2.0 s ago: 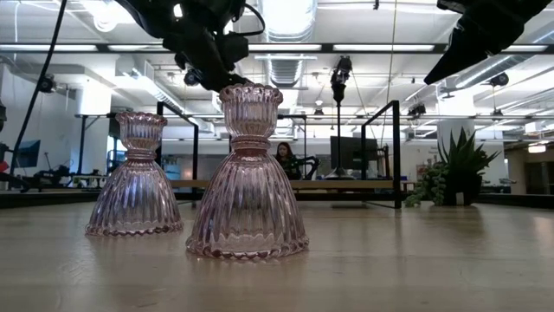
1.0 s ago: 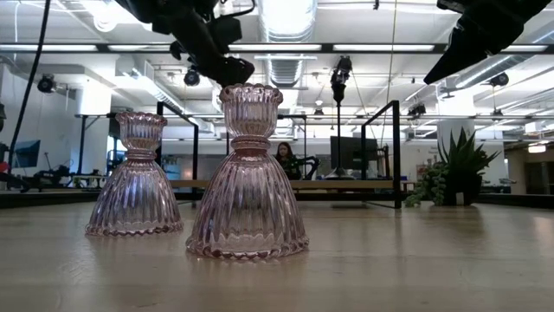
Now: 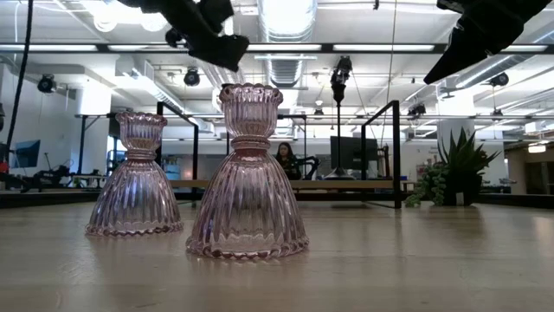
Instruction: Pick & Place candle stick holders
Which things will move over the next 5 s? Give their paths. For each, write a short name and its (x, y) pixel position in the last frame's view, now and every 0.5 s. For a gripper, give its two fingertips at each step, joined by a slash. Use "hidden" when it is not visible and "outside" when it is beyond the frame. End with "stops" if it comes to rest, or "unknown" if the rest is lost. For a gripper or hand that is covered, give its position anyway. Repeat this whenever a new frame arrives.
robot's left gripper: (223, 55)/(234, 60) (213, 3)/outside outside (87, 8)/outside outside outside outside outside outside outside outside
robot's right gripper: (425, 83)/(425, 83) (426, 83)/(426, 83) (425, 82)/(425, 82) (423, 81)/(423, 81) (417, 74)/(417, 74) (410, 66)/(410, 66) stops

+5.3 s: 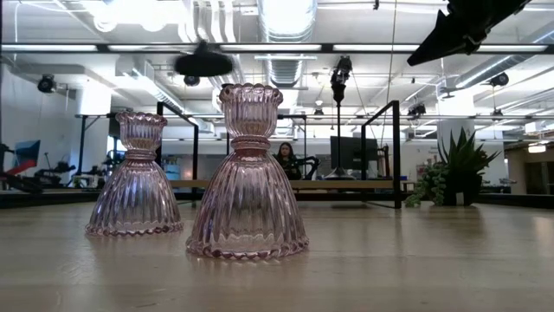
black metal candlestick holder: (202, 31) (257, 71) (290, 103) (287, 112) (291, 110) (284, 113) (281, 117) (283, 119) stops
robot's left gripper: outside (284, 60)/(285, 60) (288, 101)/(289, 101) (284, 107)/(284, 107) (287, 107)/(288, 107) (280, 102)/(280, 102) (280, 113)/(280, 113) (281, 115)/(281, 115) (281, 116)/(282, 116) (281, 119)/(283, 119) (276, 120)/(286, 119)

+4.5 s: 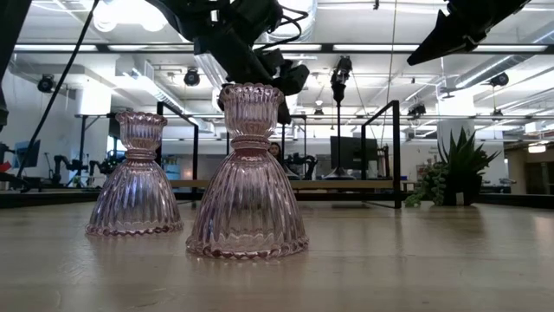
robot's left gripper: (281, 119)/(283, 119) (276, 120)/(286, 119) (270, 106)/(281, 103) (234, 85)/(242, 82) (195, 59)/(193, 56) (169, 88)/(163, 87) (184, 43)/(180, 44) (183, 49)/(180, 51) (179, 62)/(181, 62) stops
robot's right gripper: (408, 64)/(408, 64) (408, 64)/(408, 64) (408, 64)/(408, 64) (408, 64)/(408, 64) (402, 8)/(402, 8) (533, 34)/(532, 34) outside outside outside outside outside

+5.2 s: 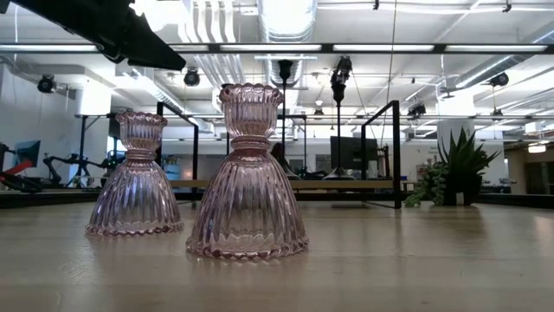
pink glass candlestick holder: hidden (480, 128) (363, 80) (333, 111) (327, 121) (321, 127) (315, 134) (312, 141) (320, 150) (322, 155) (323, 156)
robot's right gripper: outside (455, 125)/(466, 125) (344, 71)/(353, 74) (322, 103)/(330, 104) (317, 115)/(325, 116) (305, 93)/(314, 96) (294, 113)/(303, 115) (301, 136)/(310, 137) (308, 145)/(318, 146) (312, 150)/(322, 150) (313, 151)/(322, 151)

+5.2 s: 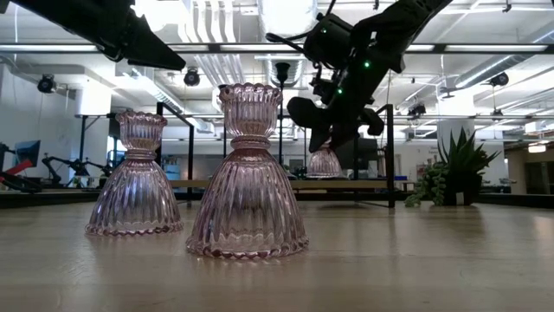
robot's right gripper: (313, 151)/(323, 152) (314, 156)/(324, 157) (309, 154)/(323, 156) (306, 153)/(325, 155) (306, 152)/(324, 154) (305, 145)/(323, 148) (303, 134)/(321, 138) (300, 129)/(318, 134) (293, 121)/(310, 127) (280, 78)/(296, 88) (282, 108)/(295, 110)

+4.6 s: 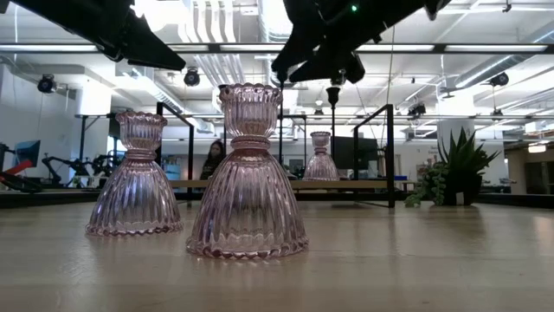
robot's left gripper: (179, 63)/(180, 63) (179, 62)/(180, 62) (179, 60)/(180, 61) (177, 59)/(180, 61) (177, 59)/(180, 60) (177, 59)/(180, 59) (177, 59)/(181, 59) (177, 58)/(180, 59) (176, 59)/(179, 61) (175, 58)/(171, 55) (137, 55)/(117, 41)
robot's right gripper: (275, 72)/(290, 82) (287, 112)/(300, 113) (300, 135)/(311, 136) (293, 140)/(300, 140) (298, 144)/(302, 144) (302, 149)/(307, 148) (299, 148)/(303, 148) (306, 95)/(309, 96) (381, 112)/(381, 112) (413, 130)/(413, 130) (412, 129)/(412, 129)

